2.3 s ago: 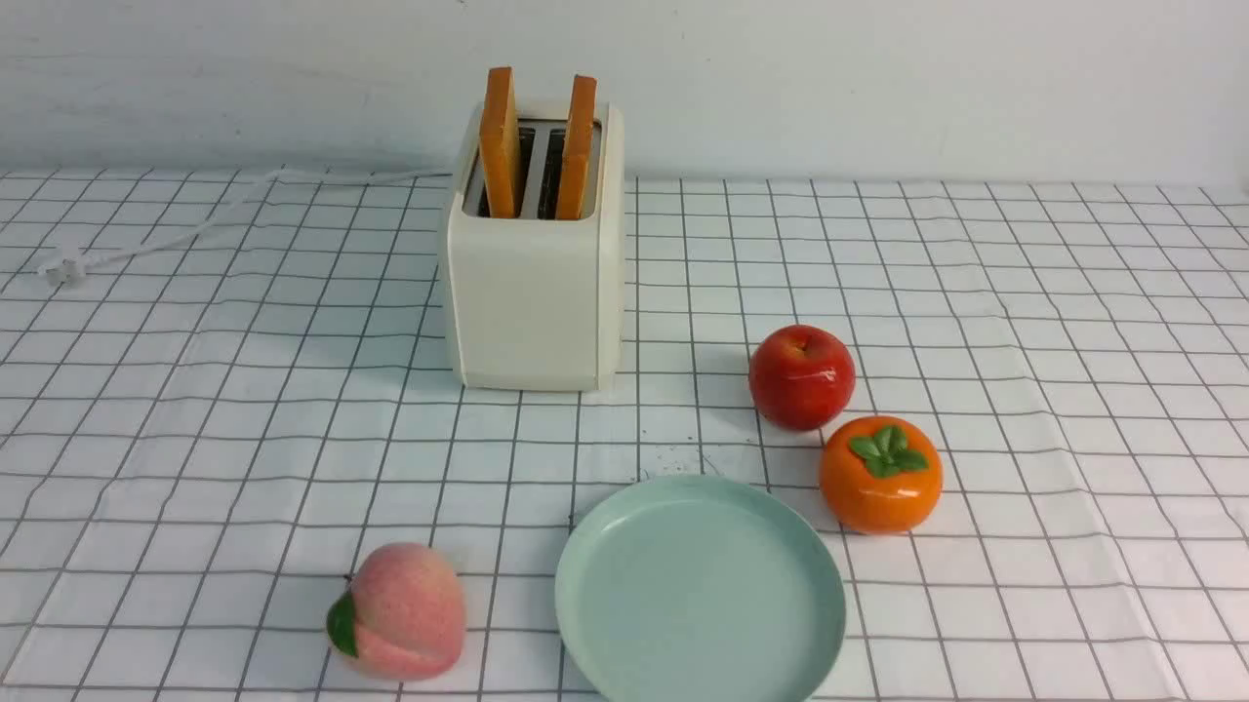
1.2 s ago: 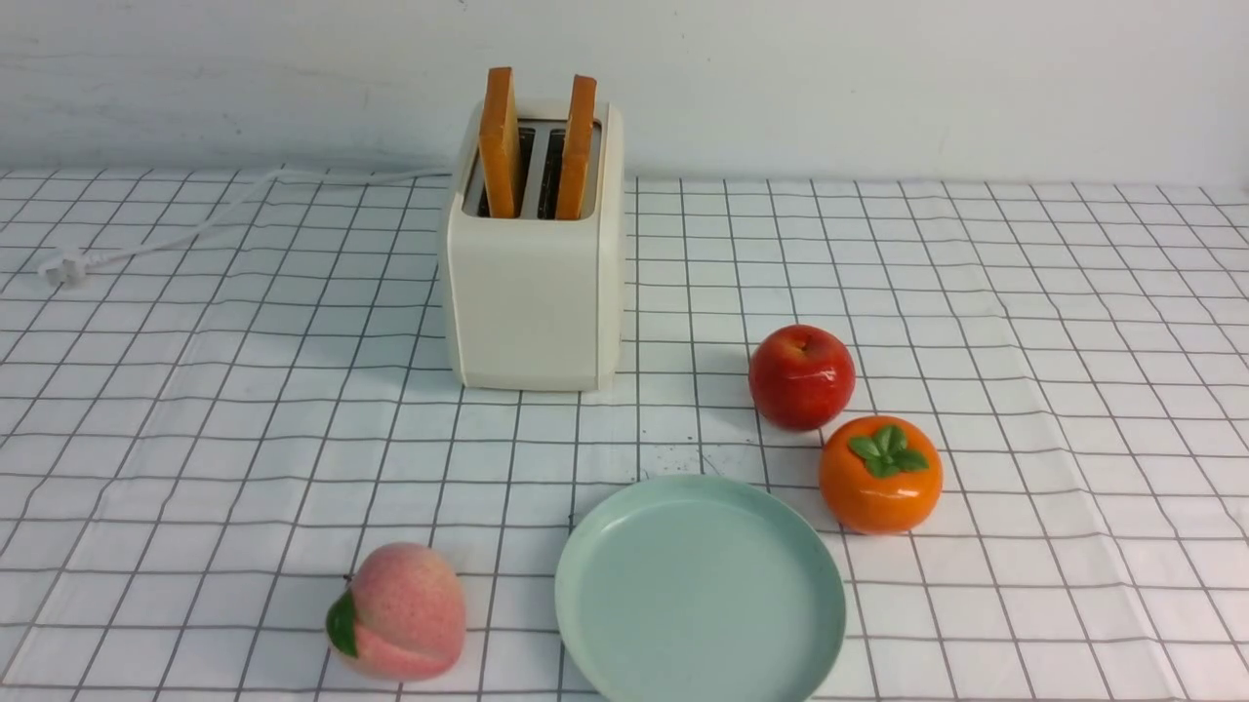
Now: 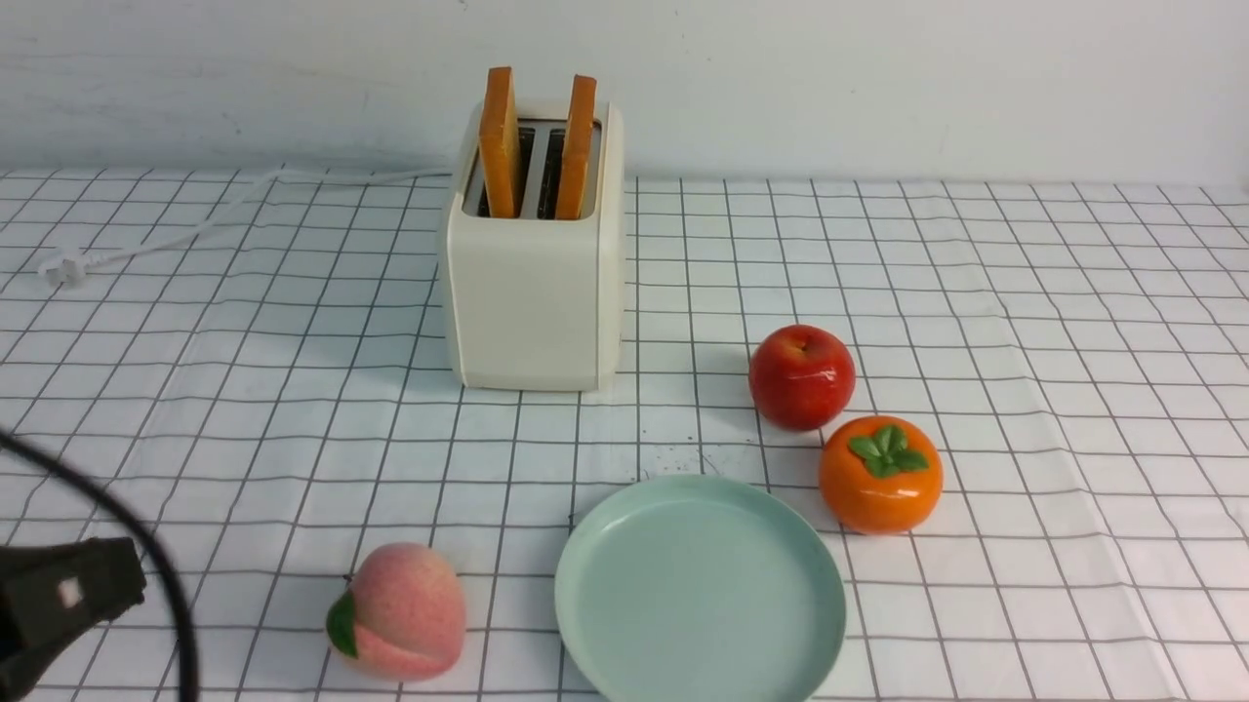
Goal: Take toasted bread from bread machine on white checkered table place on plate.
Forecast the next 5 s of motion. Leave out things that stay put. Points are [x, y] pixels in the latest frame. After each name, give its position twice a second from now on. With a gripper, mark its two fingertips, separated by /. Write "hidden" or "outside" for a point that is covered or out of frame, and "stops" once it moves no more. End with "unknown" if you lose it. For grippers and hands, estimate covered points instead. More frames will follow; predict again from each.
toasted bread slice: [502, 166] [502, 166] [502, 166] [502, 166] [507, 166] [507, 166] [507, 164] [505, 153] [479, 87] [604, 348] [749, 526]
robot's left gripper: [115, 573]/[115, 573] [332, 294]/[332, 294] [453, 136]/[509, 129] [483, 129]/[537, 128] [495, 116]/[530, 115] [495, 116]/[530, 115] [495, 116]/[530, 115] [509, 114]/[511, 114] outside [432, 103]/[433, 103] [712, 429]/[713, 429]

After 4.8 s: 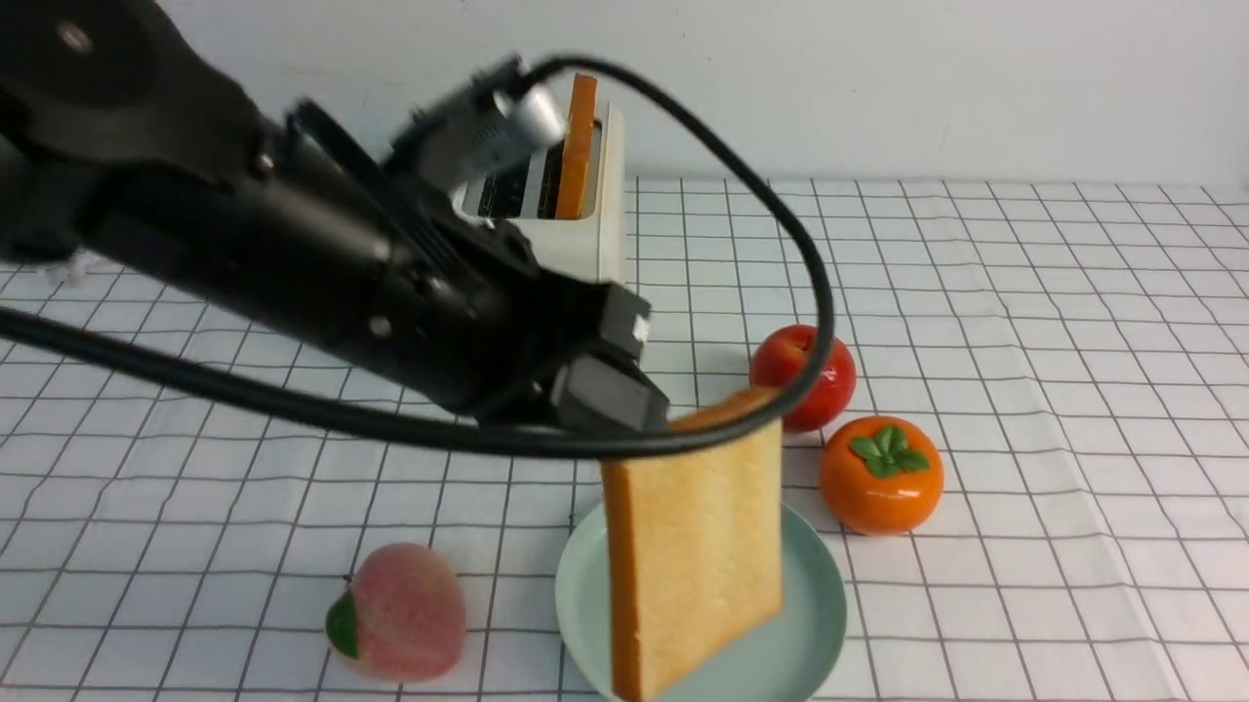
toasted bread slice: [697, 542] [748, 544] [740, 577] [703, 599] stops
toasted bread slice: [576, 170] [576, 170] [576, 170] [576, 170] [576, 170] [576, 170] [576, 170] [568, 165] [610, 65] [843, 218] [785, 467]
robot's left gripper: [641, 407]/[641, 407] [720, 474]/[720, 474] [675, 501]/[697, 500] [593, 345]/[669, 364] [263, 294]/[263, 294] outside outside outside outside outside [15, 509]/[15, 509]
robot's right gripper: outside outside outside outside [1123, 378]/[1126, 378] [717, 180]/[725, 178] [521, 152]/[592, 148] [553, 159]/[580, 159] outside [873, 56]/[898, 48] [811, 487]/[832, 486]

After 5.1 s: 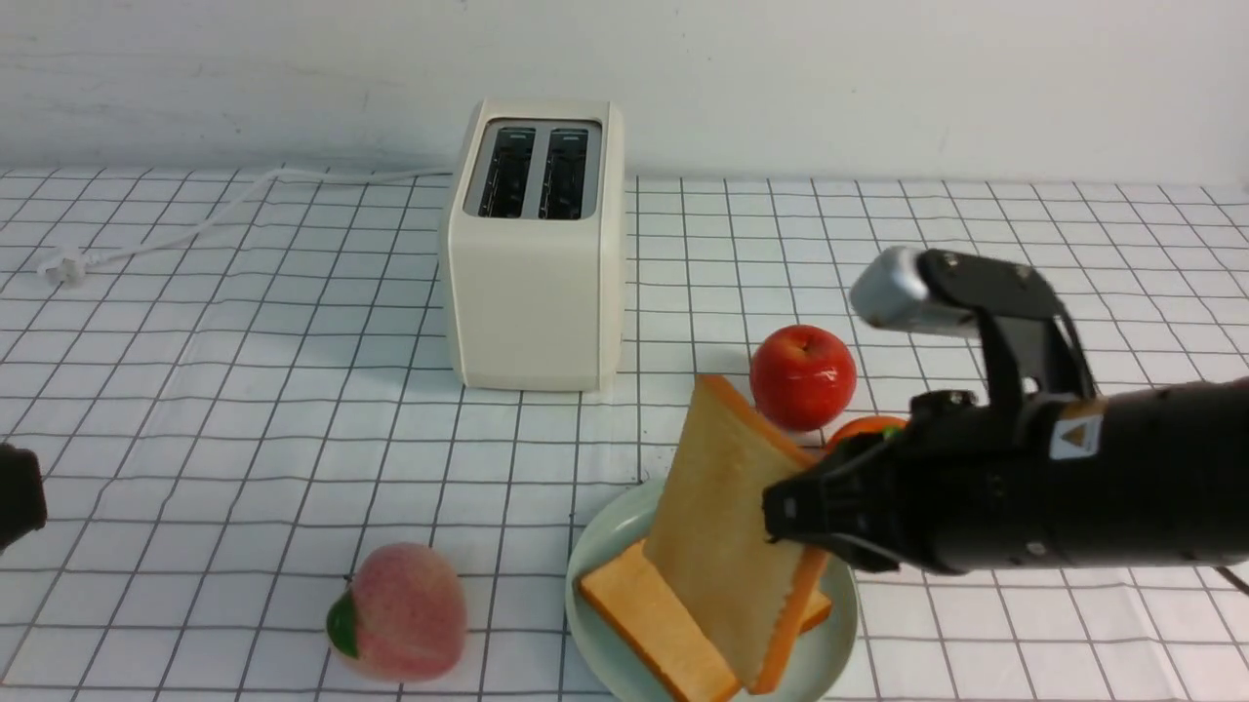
toasted bread slice: [736, 532] [655, 562] [655, 564] [660, 581] [687, 597] stops
robot's left gripper: [21, 480]/[21, 480] [26, 479]/[26, 479] [27, 488]/[27, 488] [27, 490]/[27, 490] [27, 488]/[27, 488] outside outside outside outside stops
robot's right gripper: [771, 505]/[791, 503] [656, 536]/[674, 535] [687, 553]/[703, 556] [690, 553]/[713, 557] [839, 549]/[894, 550] outside outside outside outside outside outside

